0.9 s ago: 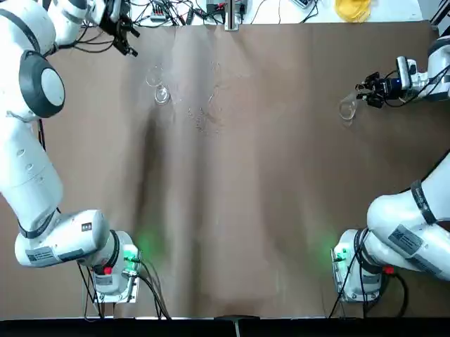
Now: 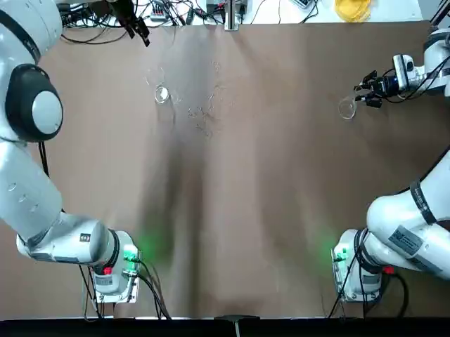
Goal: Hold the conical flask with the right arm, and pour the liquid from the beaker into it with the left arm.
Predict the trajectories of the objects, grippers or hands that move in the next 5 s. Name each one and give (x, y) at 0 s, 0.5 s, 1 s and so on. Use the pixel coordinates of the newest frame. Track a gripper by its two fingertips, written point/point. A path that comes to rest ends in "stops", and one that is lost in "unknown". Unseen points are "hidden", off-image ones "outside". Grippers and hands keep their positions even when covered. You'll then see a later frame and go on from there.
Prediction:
left gripper: (147, 46)/(146, 35) (138, 40)/(128, 33) (129, 35)/(110, 31) (121, 31)/(95, 29) (117, 31)/(90, 29) stops
right gripper: (354, 88)/(356, 99) (353, 89)/(356, 99) (353, 89)/(355, 100) (353, 89)/(355, 100) (353, 89)/(355, 100) (353, 89)/(355, 100) (355, 85)/(358, 101) (362, 79)/(365, 99) (372, 72)/(376, 92) (376, 63)/(381, 81) (370, 48)/(376, 63)

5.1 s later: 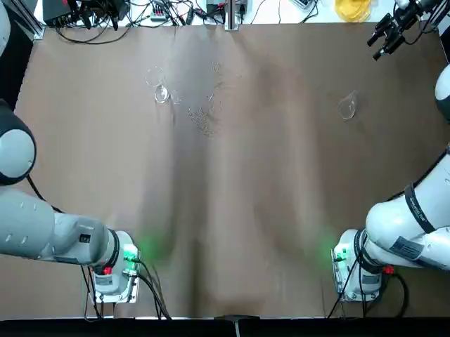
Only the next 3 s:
right gripper: (368, 44)/(375, 58) (366, 38)/(368, 50) (368, 25)/(366, 36) (376, 16)/(382, 20) (383, 19)/(400, 16) (381, 18)/(401, 17) (373, 12)/(398, 10)

